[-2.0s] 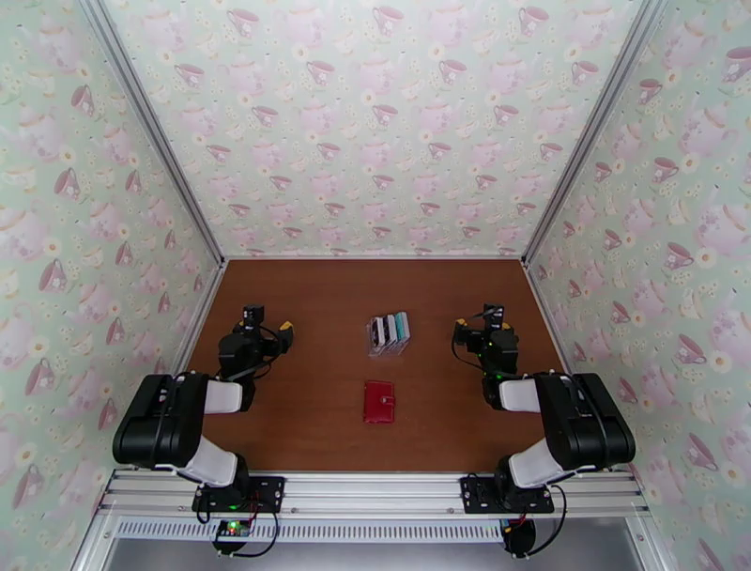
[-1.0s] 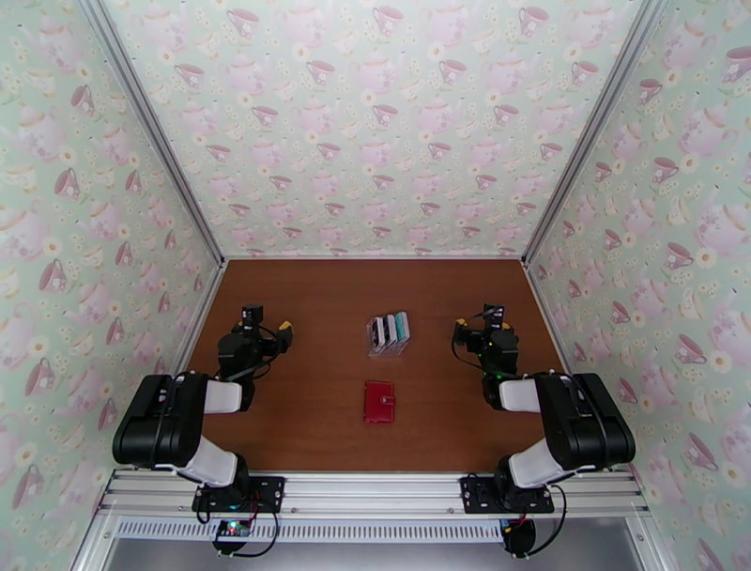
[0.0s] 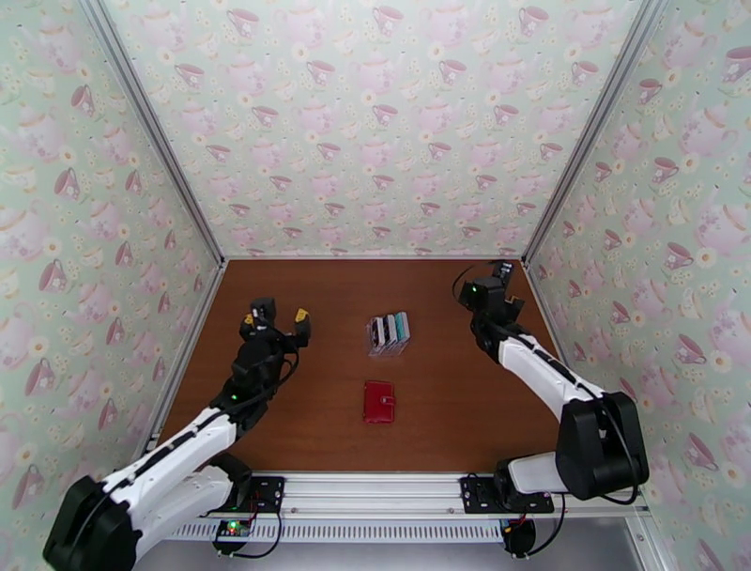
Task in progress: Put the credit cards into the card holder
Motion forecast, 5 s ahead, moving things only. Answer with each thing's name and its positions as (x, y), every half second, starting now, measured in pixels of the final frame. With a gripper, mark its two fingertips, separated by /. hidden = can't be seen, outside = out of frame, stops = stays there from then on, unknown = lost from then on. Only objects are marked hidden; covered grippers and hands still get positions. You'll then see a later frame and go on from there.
left gripper: (250, 316)/(303, 310) (289, 335)/(335, 335) (329, 367)/(360, 373) (356, 395)/(371, 398) (368, 404)/(376, 407) (367, 406)/(373, 411) (366, 406)/(372, 411) stops
right gripper: (465, 288)/(513, 300) (432, 316)/(478, 326) (397, 353)/(439, 362) (379, 382)/(411, 396) (373, 392)/(399, 406) (372, 392)/(394, 406) (373, 393)/(392, 404) (374, 393)/(391, 403) (376, 395)/(390, 403) stops

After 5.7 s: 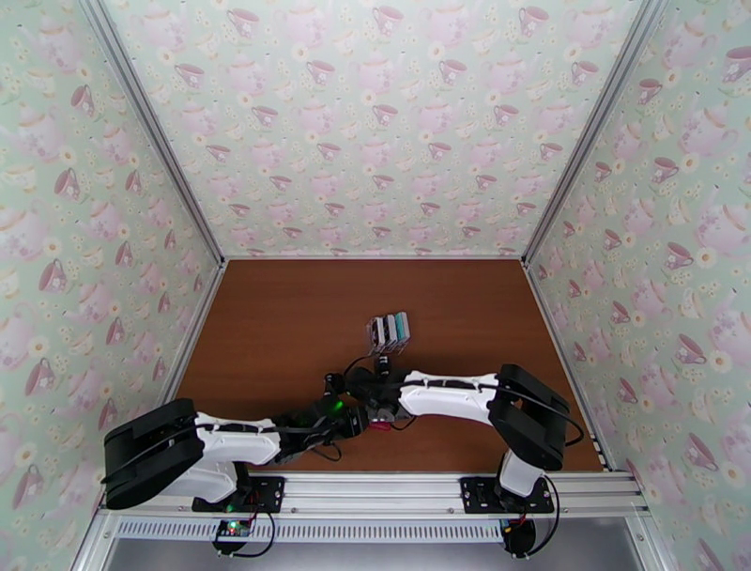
red card holder wallet: (377, 408) (376, 398) (374, 389) (372, 383) (374, 381) (376, 382) (378, 384) stops
left gripper: (361, 409)/(367, 414) (361, 401)/(367, 405) (360, 393)/(365, 398) (360, 387)/(364, 391) (365, 382)/(369, 387) (366, 381)/(371, 386) (367, 383)/(371, 388) stops
right gripper: (380, 404)/(387, 409) (378, 395)/(385, 399) (374, 386)/(381, 390) (371, 379)/(377, 384) (374, 375)/(378, 380) (381, 373)/(384, 378) (392, 379)/(394, 384) (397, 386)/(399, 391) (397, 386)/(400, 392) (395, 385)/(398, 391) (391, 382)/(394, 388)

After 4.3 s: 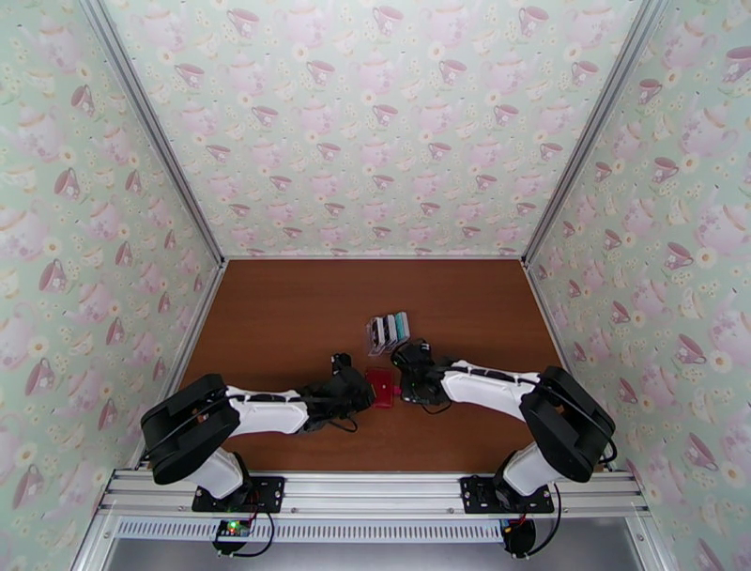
left gripper: (367, 389)/(373, 394) (368, 387)/(374, 391) (369, 385)/(376, 389) (369, 383)/(376, 388) (365, 382)/(371, 387) (359, 380)/(364, 385) stops
right gripper: (397, 387)/(400, 392) (393, 383)/(396, 389) (389, 380)/(392, 386) (386, 377)/(388, 383) (386, 379)/(388, 385) (383, 379)/(386, 385) (382, 380)/(384, 386) (380, 380)/(382, 385) (378, 376)/(379, 381) (374, 371)/(375, 376) (367, 364)/(368, 368)

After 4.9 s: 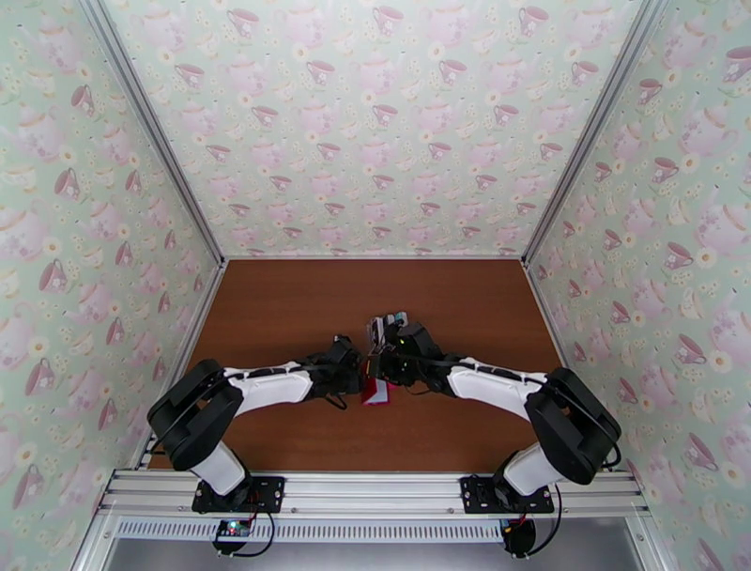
left gripper: (356, 377)/(360, 382) (351, 377)/(357, 382) (351, 378)/(357, 382) (351, 378)/(358, 383) (354, 380)/(361, 385) (352, 380)/(359, 384) (343, 380)/(351, 385) (337, 383)/(344, 388) stops
right gripper: (368, 364)/(370, 369) (363, 362)/(364, 367) (358, 360)/(360, 365) (354, 358)/(355, 363) (351, 358)/(353, 364) (351, 358)/(352, 364) (351, 360)/(352, 366) (350, 364)/(352, 370) (350, 372)/(352, 378) (353, 378)/(355, 384) (354, 378)/(356, 384)

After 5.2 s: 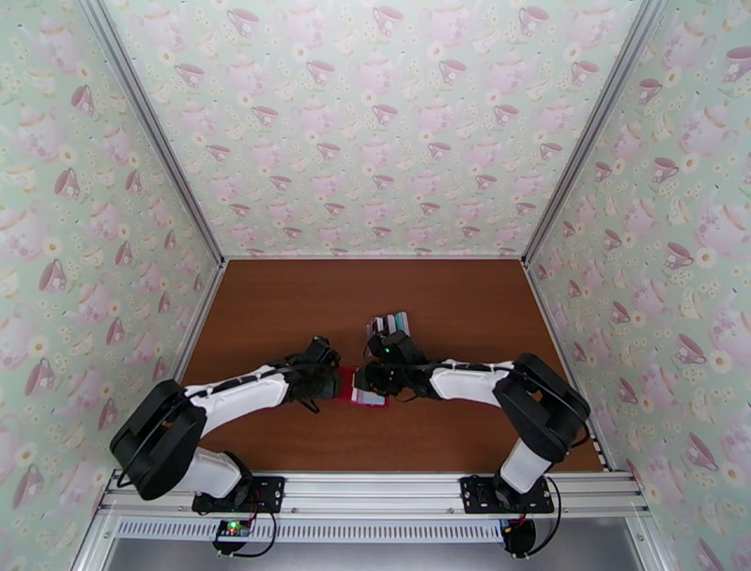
left gripper: (334, 378)/(340, 383) (340, 363)/(347, 367) (352, 376)/(359, 379) (352, 383)/(359, 388) (350, 390)/(356, 395) stops
right gripper: (353, 377)/(356, 383) (358, 361)/(359, 367) (365, 358)/(366, 364) (368, 363)/(370, 369) (365, 364)/(366, 370) (360, 364)/(361, 370) (359, 366)/(360, 372) (358, 368)/(359, 374) (356, 369)/(357, 375) (353, 370)/(355, 376) (348, 370)/(350, 376)

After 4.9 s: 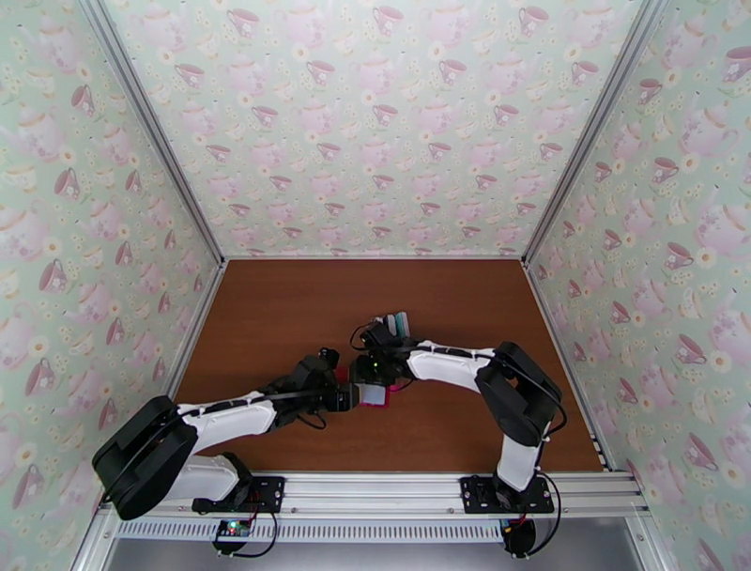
left gripper: (353, 390)/(359, 395) (353, 390)/(359, 395) (354, 391)/(360, 396) (352, 391)/(358, 396) (352, 391)/(358, 396) (356, 381)/(362, 386) (358, 376)/(364, 380) (365, 351)/(373, 357) (371, 328)/(379, 338) stops
right gripper: (349, 370)/(351, 376) (346, 370)/(349, 376) (341, 369)/(344, 375) (343, 365)/(345, 371) (345, 358)/(347, 363) (351, 349)/(353, 355) (366, 341)/(368, 349) (383, 321)/(386, 330) (391, 308)/(394, 320) stops

